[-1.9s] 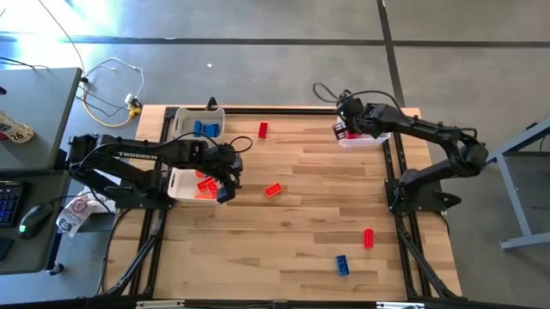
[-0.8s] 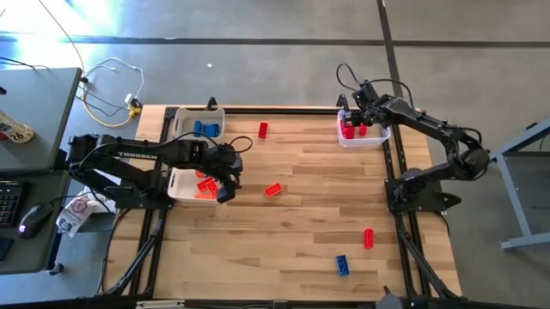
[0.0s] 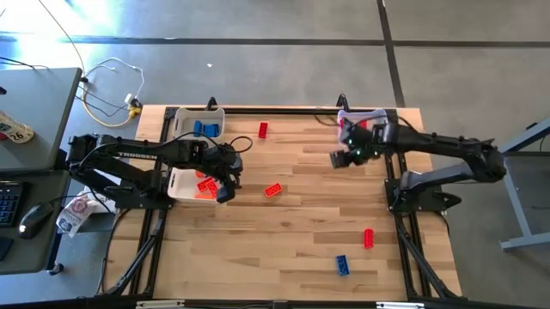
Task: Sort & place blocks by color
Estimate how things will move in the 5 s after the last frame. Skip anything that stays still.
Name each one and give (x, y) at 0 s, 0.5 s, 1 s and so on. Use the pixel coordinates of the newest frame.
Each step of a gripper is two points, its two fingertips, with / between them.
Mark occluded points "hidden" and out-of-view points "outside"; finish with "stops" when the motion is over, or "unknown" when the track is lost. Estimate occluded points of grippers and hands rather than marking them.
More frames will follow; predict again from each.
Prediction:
blue block: (342, 265) (342, 265) (342, 265) (342, 265) (342, 265) (342, 265) hidden hidden (302, 216) (289, 202) (273, 180)
robot's left gripper: (240, 176)/(241, 187) (240, 176)/(241, 187) (242, 176)/(243, 187) (242, 176)/(243, 187) (243, 173)/(245, 184) (245, 172)/(247, 183) (245, 171)/(247, 183) (246, 171)/(247, 183) (246, 171)/(248, 183) (243, 172)/(245, 184) (249, 167)/(250, 180)
robot's right gripper: (337, 162)/(346, 160) (337, 199)/(346, 197) (335, 228)/(344, 227) (334, 251)/(343, 250) (338, 260)/(348, 259) (337, 267)/(347, 266) (340, 269)/(350, 268) (335, 262)/(341, 261) (312, 231)/(317, 228) (283, 206)/(286, 203) (270, 181)/(271, 176)

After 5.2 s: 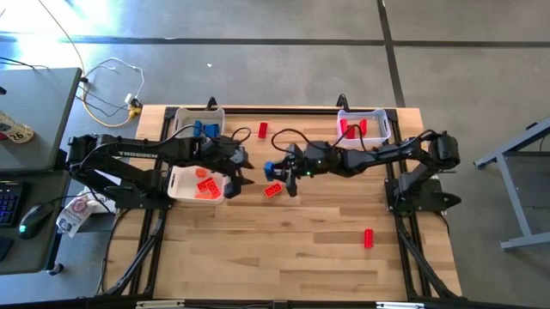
blue block: (269, 171) (268, 170) (266, 169) (265, 168) (253, 155) (229, 124) (215, 116) (211, 117) hidden hidden hidden
robot's left gripper: (253, 169)/(253, 183) (263, 169)/(264, 182) (268, 166)/(268, 178) (267, 170)/(267, 176) (254, 160)/(255, 166) (228, 130)/(231, 135) (212, 121)/(217, 124) (207, 123)/(213, 125) (203, 120)/(213, 125) (217, 117)/(226, 122) (228, 129)/(235, 136)
robot's right gripper: (267, 175)/(267, 170) (264, 175)/(263, 168) (262, 174)/(262, 168) (263, 175)/(262, 167) (262, 174)/(263, 161) (261, 172)/(261, 158) (265, 175)/(264, 161) (267, 188)/(264, 175) (271, 196)/(267, 184) (274, 195)/(271, 183) (276, 195)/(274, 187)

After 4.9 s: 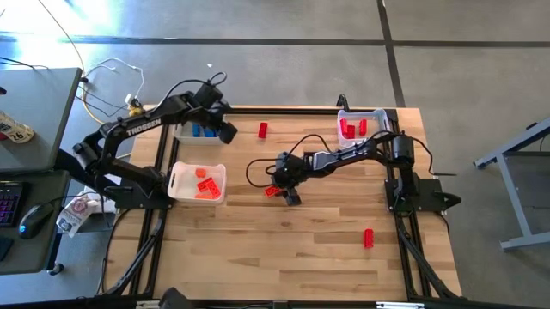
orange block: (273, 190) (271, 189) (266, 182) (261, 176) (258, 173) (257, 170) (259, 171) (243, 174) (228, 177) (216, 180) (216, 180)
robot's left gripper: (227, 127)/(234, 133) (233, 136)/(240, 143) (240, 149)/(245, 157) (247, 161)/(251, 170) (251, 166)/(256, 174) (253, 170)/(255, 176) (255, 170)/(256, 174) (245, 176)/(246, 179) (226, 182)/(227, 186) (207, 172)/(208, 176) (204, 176)/(206, 180)
robot's right gripper: (277, 196)/(274, 186) (274, 194)/(274, 188) (268, 187)/(269, 181) (263, 176)/(264, 170) (258, 175)/(259, 169) (258, 172)/(259, 166) (258, 176)/(260, 167) (264, 185)/(268, 172) (277, 193)/(284, 180) (296, 211)/(303, 200) (318, 227)/(328, 219)

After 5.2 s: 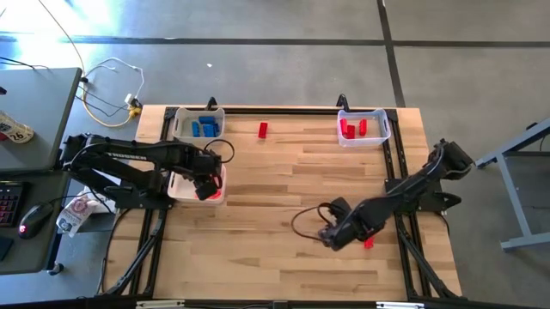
robot's left gripper: (203, 173)/(206, 178) (203, 171)/(207, 181) (207, 177)/(211, 186) (207, 177)/(211, 186) (209, 177)/(213, 186) (209, 177)/(213, 186) (214, 176)/(218, 186) (230, 174)/(233, 184) (244, 165)/(247, 175) (247, 144)/(252, 152) (252, 128)/(258, 135)
robot's right gripper: (328, 231)/(340, 224) (353, 240)/(366, 236) (363, 245)/(377, 242) (362, 242)/(376, 239) (362, 242)/(372, 241) (363, 239)/(367, 239) (347, 216)/(351, 215) (339, 177)/(343, 175) (349, 144)/(352, 142) (354, 124)/(357, 122) (355, 130)/(358, 128)

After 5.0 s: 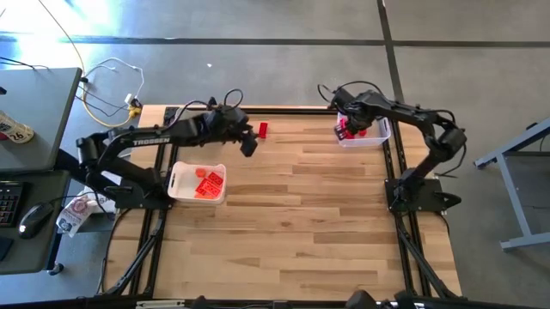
red block: (263, 130) (263, 130) (263, 130) (263, 130) (263, 130) (263, 130) (263, 130) (264, 131) (268, 136) (275, 143) (281, 150)
robot's left gripper: (252, 128)/(258, 135) (249, 120)/(256, 125) (248, 111)/(255, 116) (248, 96)/(256, 100) (254, 107)/(261, 111) (257, 123)/(265, 127) (259, 129)/(267, 133) (260, 132)/(267, 136) (263, 134)/(265, 136) (271, 141)/(273, 143) (280, 149)/(281, 152)
robot's right gripper: (355, 130)/(358, 128) (355, 132)/(361, 128) (348, 123)/(357, 118) (328, 112)/(338, 107) (326, 114)/(335, 108) (326, 114)/(336, 109) (326, 115)/(335, 109) (326, 115)/(335, 109) (324, 118)/(333, 112) (314, 133)/(321, 125) (303, 151)/(305, 141)

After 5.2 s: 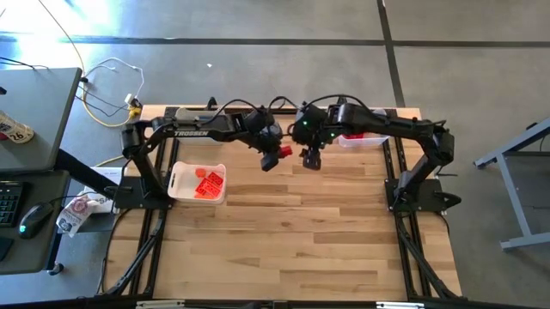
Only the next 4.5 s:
red block: (284, 153) (290, 157) (297, 159) (301, 158) (306, 157) (313, 153) hidden hidden (346, 126) (348, 124)
robot's left gripper: (282, 153)/(283, 156) (291, 161)/(291, 165) (295, 160)/(295, 164) (297, 158)/(297, 162) (298, 156)/(298, 163) (294, 153)/(294, 162) (285, 152)/(286, 161) (269, 140)/(273, 148) (265, 144)/(269, 152) (270, 157)/(271, 166)
robot's right gripper: (300, 156)/(301, 145) (297, 164)/(296, 153) (299, 164)/(299, 158) (300, 163)/(300, 159) (302, 162)/(302, 158) (319, 158)/(320, 154) (339, 147)/(341, 144) (347, 137)/(350, 134) (358, 128)/(361, 126) (355, 128)/(359, 125)

